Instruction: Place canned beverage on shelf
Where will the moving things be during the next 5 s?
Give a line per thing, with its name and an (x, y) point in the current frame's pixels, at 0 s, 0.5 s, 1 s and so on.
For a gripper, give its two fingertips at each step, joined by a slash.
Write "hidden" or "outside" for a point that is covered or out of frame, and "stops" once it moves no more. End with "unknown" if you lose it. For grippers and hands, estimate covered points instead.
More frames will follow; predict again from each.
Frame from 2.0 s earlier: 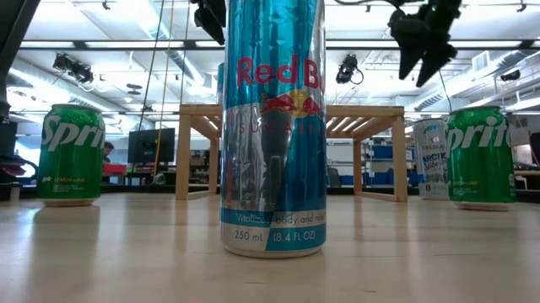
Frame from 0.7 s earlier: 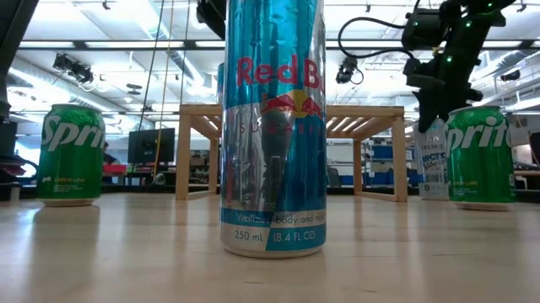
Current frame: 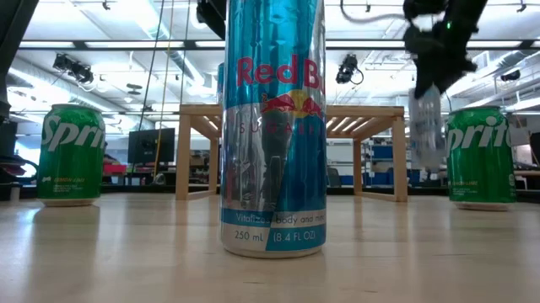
white Celsius can: (426, 127) (399, 72) hidden hidden hidden hidden hidden hidden hidden hidden hidden
robot's right gripper: (416, 95)/(429, 99) (390, 44)/(404, 50) (343, 57)/(355, 63) (318, 62)/(328, 68) (307, 60)/(316, 67) (307, 60)/(318, 68) (308, 61)/(319, 69) (308, 61)/(319, 69) (307, 59)/(318, 68) (310, 51)/(322, 61) (340, 26)/(352, 40)

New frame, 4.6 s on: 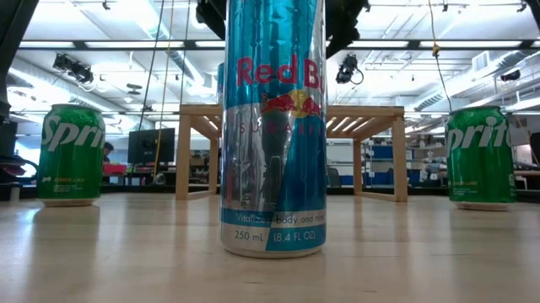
green Sprite can: (480, 158) (480, 158) (480, 158) (480, 158) (480, 158) (480, 158) (478, 158) (476, 158) (463, 130) (444, 83) (418, 68)
robot's left gripper: (224, 38)/(226, 19) (225, 34)/(226, 14) (226, 23)/outside (221, 11)/outside outside outside outside outside outside outside (218, 6)/outside
robot's right gripper: (313, 47)/(324, 57) (350, 25)/(362, 40) (358, 11)/(370, 32) (412, 30)/(422, 49) (448, 67)/(461, 87) (465, 90)/(478, 111) (478, 125)/(489, 140) (476, 133)/(486, 146) (476, 127)/(485, 140) (457, 64)/(465, 84) (411, 26)/(422, 45)

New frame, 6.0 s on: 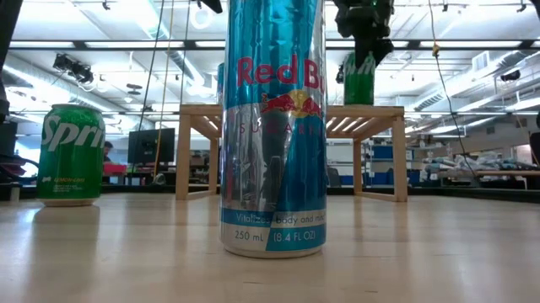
robot's right gripper: (357, 66)/(366, 76) (357, 75)/(366, 84) (354, 71)/(363, 83) (345, 71)/(355, 83) (338, 70)/(347, 81) (346, 46)/(356, 58) (353, 60)/(367, 70) (364, 68)/(378, 78) (362, 80)/(374, 89) (357, 79)/(366, 88) (354, 79)/(363, 89)

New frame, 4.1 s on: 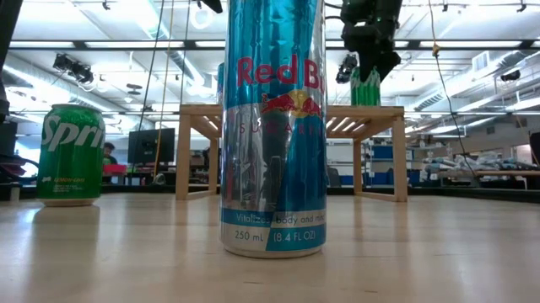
robot's left gripper: (218, 11)/outside (218, 11)/outside (218, 11)/outside (218, 11)/outside (218, 11)/outside (218, 11)/outside outside (138, 9)/outside (129, 36)/(116, 2) (125, 40)/(104, 0) (132, 23)/outside
robot's right gripper: (361, 81)/(372, 89) (354, 79)/(364, 88) (354, 79)/(364, 89) (349, 77)/(359, 88) (346, 68)/(356, 78) (357, 37)/(366, 51) outside/(391, 13) outside/(401, 9) outside/(426, 38) outside/(466, 27) outside/(502, 25)

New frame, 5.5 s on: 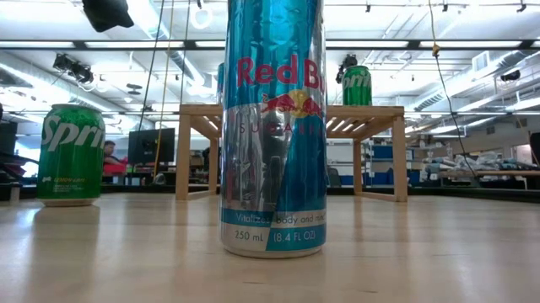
white Celsius can: hidden hidden hidden hidden hidden (535, 72) (358, 40) (347, 46) (336, 51) (327, 56) (326, 59)
robot's left gripper: (130, 24)/outside (130, 24)/outside (133, 21)/outside (133, 21)/outside (134, 22)/outside (134, 22)/outside (123, 27)/outside (111, 33)/outside (111, 32)/outside (117, 36)/outside (120, 39)/outside
robot's right gripper: outside outside outside outside outside outside/(536, 35) outside/(355, 23) (332, 15)/(334, 34) (333, 27)/(330, 42) (327, 30)/(323, 43) (326, 32)/(321, 47)

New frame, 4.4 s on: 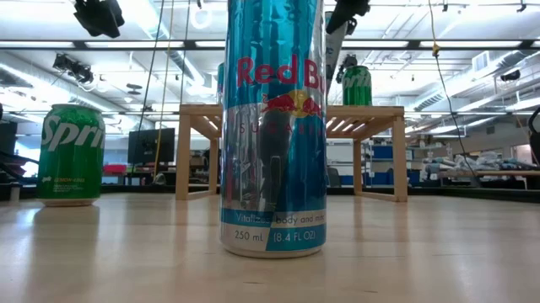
white Celsius can: (327, 56) (327, 58) (326, 61) (325, 64) stops
robot's left gripper: (116, 35)/outside (120, 39)/outside (120, 39)/outside (121, 38)/outside (121, 38)/outside (121, 38)/outside (121, 38)/outside (121, 38)/outside (131, 45)/(114, 13) (121, 52)/(99, 24) (111, 56)/(86, 30)
robot's right gripper: (327, 30)/(324, 44) (332, 33)/(327, 48) (318, 34)/(315, 49) (324, 36)/(320, 51) (327, 43)/(323, 59) (324, 42)/(318, 59) (322, 36)/(316, 51) (330, 8)/(325, 24) (336, 6)/(346, 19) (334, 11)/(352, 17) (328, 31)/(356, 31)

